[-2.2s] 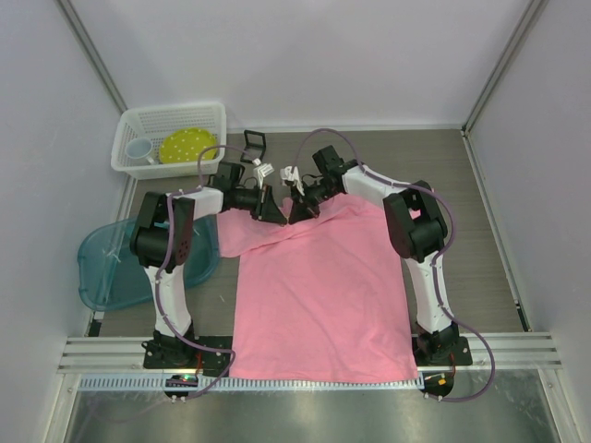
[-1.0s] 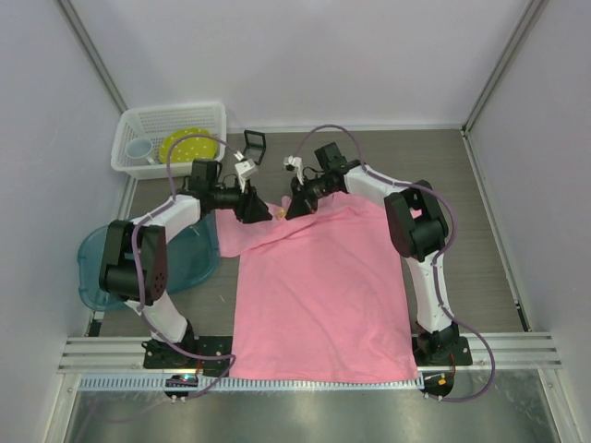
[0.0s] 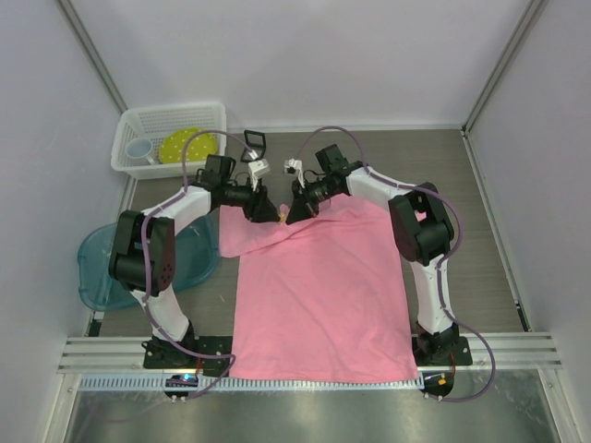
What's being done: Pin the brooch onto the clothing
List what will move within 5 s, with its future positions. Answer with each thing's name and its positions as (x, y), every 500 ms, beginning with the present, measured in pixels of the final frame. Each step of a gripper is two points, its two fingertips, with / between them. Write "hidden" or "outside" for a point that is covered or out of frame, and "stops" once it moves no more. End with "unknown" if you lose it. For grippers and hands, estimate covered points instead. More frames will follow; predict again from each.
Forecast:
robot's left gripper: (277, 212)/(281, 219) (281, 218)/(283, 222) (282, 219)/(284, 222) (283, 216)/(285, 218) (283, 217)/(284, 218) (285, 220)/(286, 220) (284, 220)/(286, 222) (275, 218)/(279, 222) (261, 208)/(267, 212) (246, 203)/(256, 205) (256, 201)/(264, 202)
robot's right gripper: (286, 222)/(286, 222) (286, 222)/(286, 221) (285, 220)/(285, 220) (286, 219)/(286, 219) (286, 219)/(286, 218) (286, 221)/(286, 220) (286, 221)/(286, 221) (284, 223)/(284, 223) (287, 218)/(287, 218) (287, 251)/(284, 229) (325, 189)/(333, 175)

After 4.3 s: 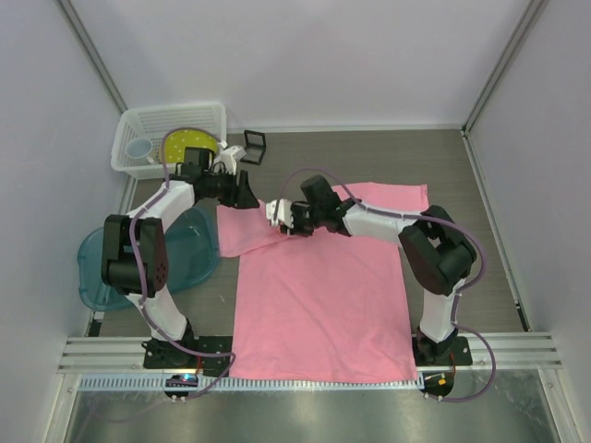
gold flower brooch: hidden hidden hidden (282, 226) (283, 214) (283, 213) (281, 207) (277, 199) (274, 197) stops
pink T-shirt: (322, 283) (322, 283) (322, 283) (320, 280) (320, 275) (319, 275) (319, 274) (319, 271) stops
robot's left gripper: (250, 202)/(259, 205) (250, 199)/(260, 200) (257, 210)/(262, 210) (250, 199)/(253, 199) (244, 190)/(249, 190) (258, 191)/(267, 190) (263, 195)/(268, 194) (255, 188)/(258, 187) (250, 188)/(253, 186) (247, 187)/(253, 185) (230, 155)/(259, 154)
robot's right gripper: (286, 233)/(285, 224) (309, 207)/(314, 184) (344, 203)/(348, 199) (356, 192)/(360, 190) (354, 186)/(362, 183) (334, 201)/(343, 195) (328, 229)/(336, 223) (337, 212)/(346, 207) (365, 196)/(376, 193) (363, 187)/(377, 182) (365, 151)/(389, 140)

